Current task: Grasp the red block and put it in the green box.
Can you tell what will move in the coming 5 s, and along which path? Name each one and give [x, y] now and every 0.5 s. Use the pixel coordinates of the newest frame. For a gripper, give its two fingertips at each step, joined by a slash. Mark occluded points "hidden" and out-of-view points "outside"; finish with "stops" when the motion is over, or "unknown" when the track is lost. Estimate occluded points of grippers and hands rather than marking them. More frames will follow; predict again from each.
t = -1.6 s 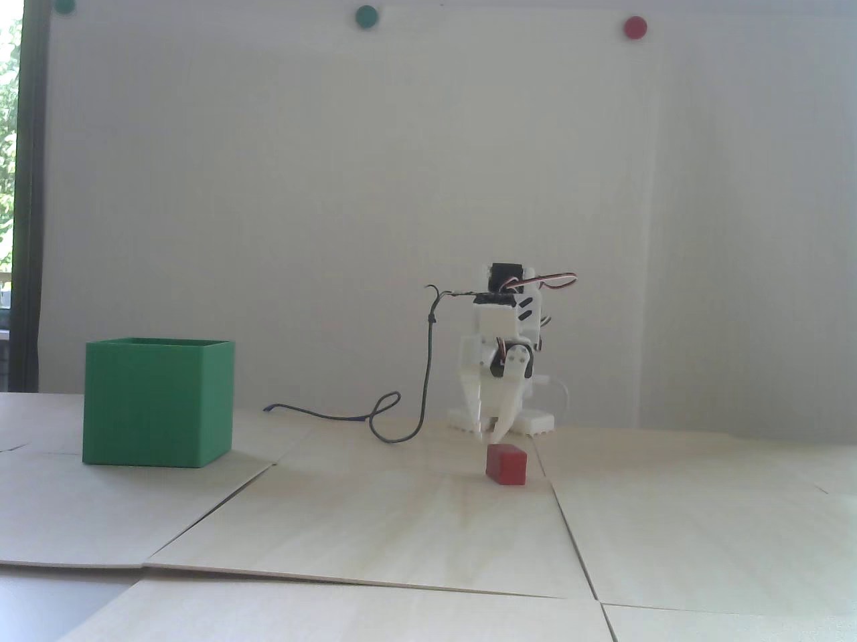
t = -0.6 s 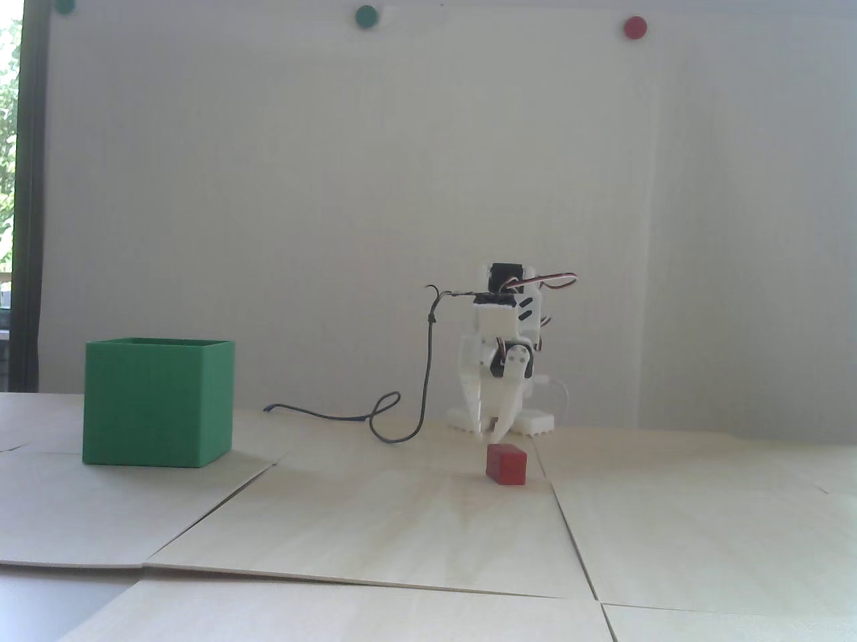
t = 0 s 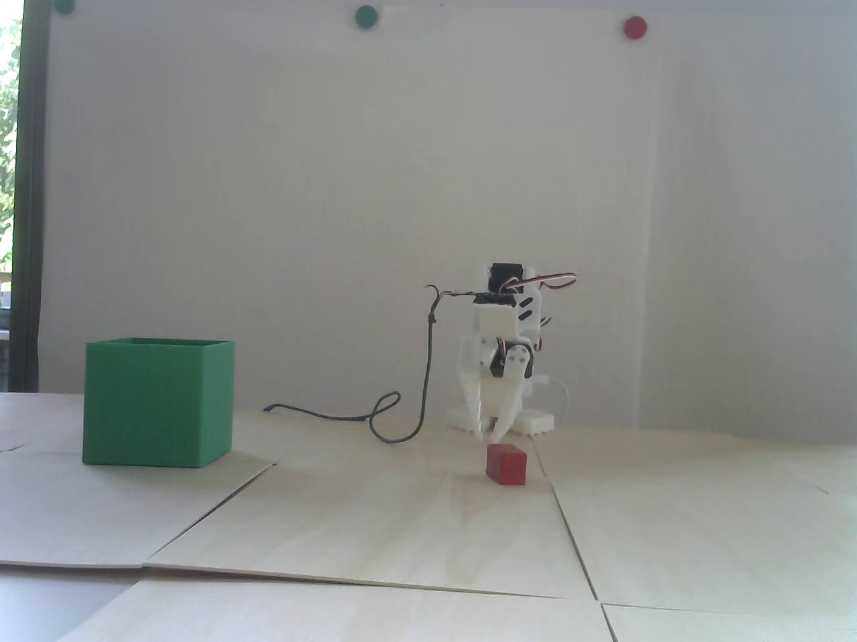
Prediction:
gripper: [493, 433]/[493, 433] [493, 433]/[493, 433] [493, 433]/[493, 433] [492, 425]/[492, 425] [503, 358]/[503, 358] [504, 376]/[504, 376] [485, 386]/[485, 386] [485, 385]/[485, 385] [484, 388]/[484, 388] [492, 368]/[492, 368] [500, 450]/[500, 450]

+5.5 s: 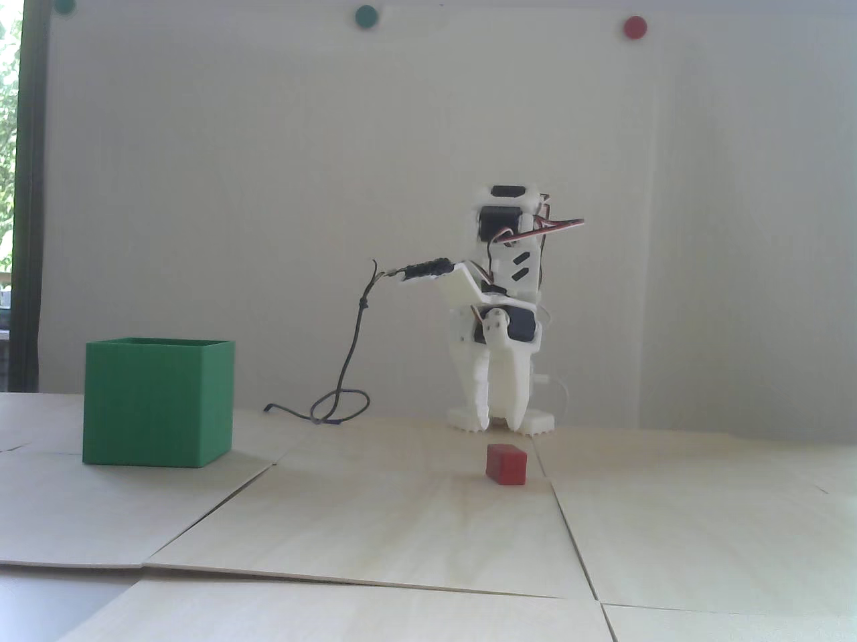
gripper: [488, 425]/[503, 423] [488, 424]/[521, 421] [481, 451]/[511, 451] [508, 452]/[549, 454] [530, 462]/[571, 464] [539, 447]/[580, 448] [535, 469]/[576, 471] [557, 468]/[597, 469] [560, 447]/[603, 448] [489, 471]/[531, 476] [474, 448]/[517, 451]

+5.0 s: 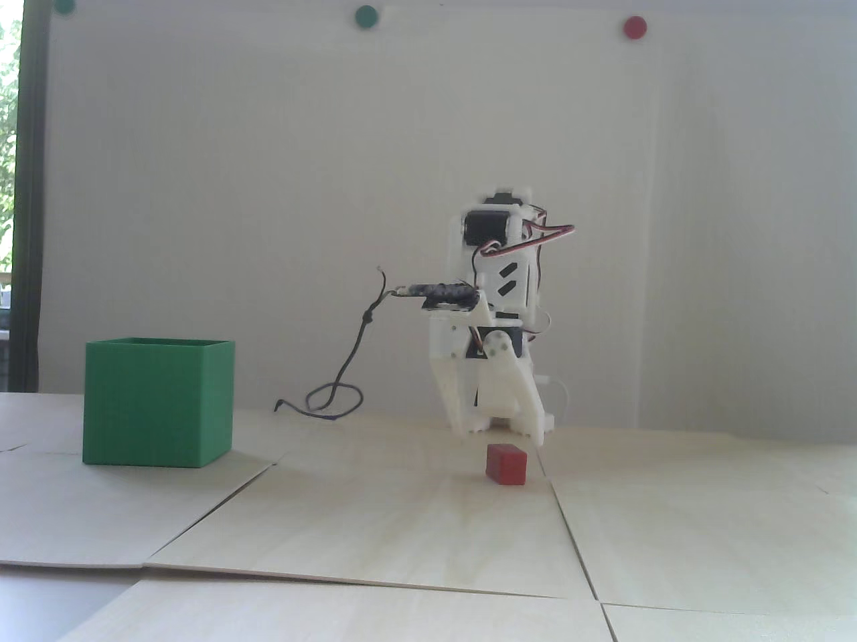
red block: [506, 464] [506, 464] [504, 463] [498, 459] [491, 455] [398, 347] [241, 246] [206, 241] [194, 240] hidden hidden
gripper: [474, 448]/[517, 451] [473, 460]/[517, 464] [484, 461]/[505, 462] [489, 460]/[499, 460] [489, 458]/[498, 459] [399, 311]/[407, 309] [212, 235]/[214, 232] [207, 234]/[209, 232] [188, 227]/[191, 224] [185, 232]/[193, 223] [223, 216]/[223, 215]

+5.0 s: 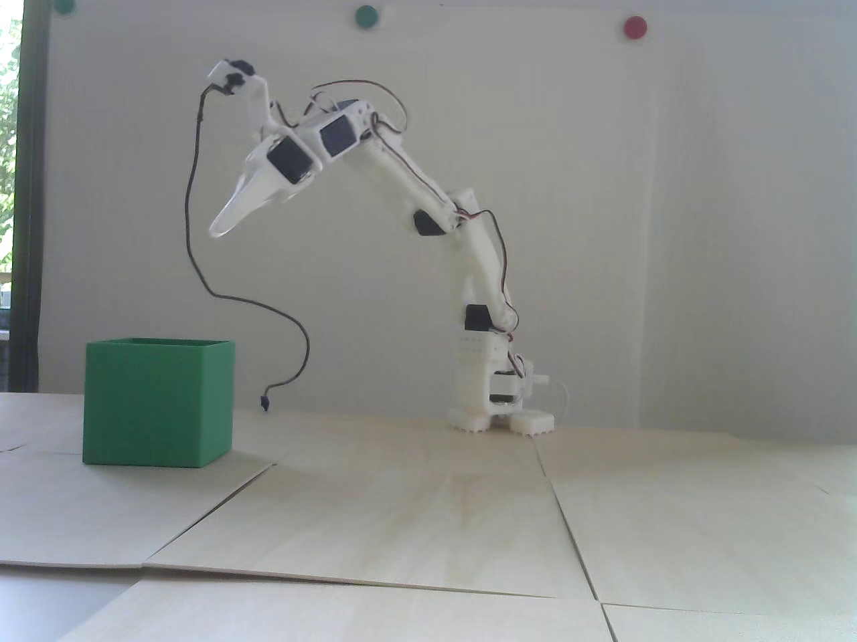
gripper: [223, 216]/[223, 215] [461, 234]/[461, 234] [512, 366]/[512, 366] [511, 408]/[511, 408] [504, 433]/[504, 433] stops

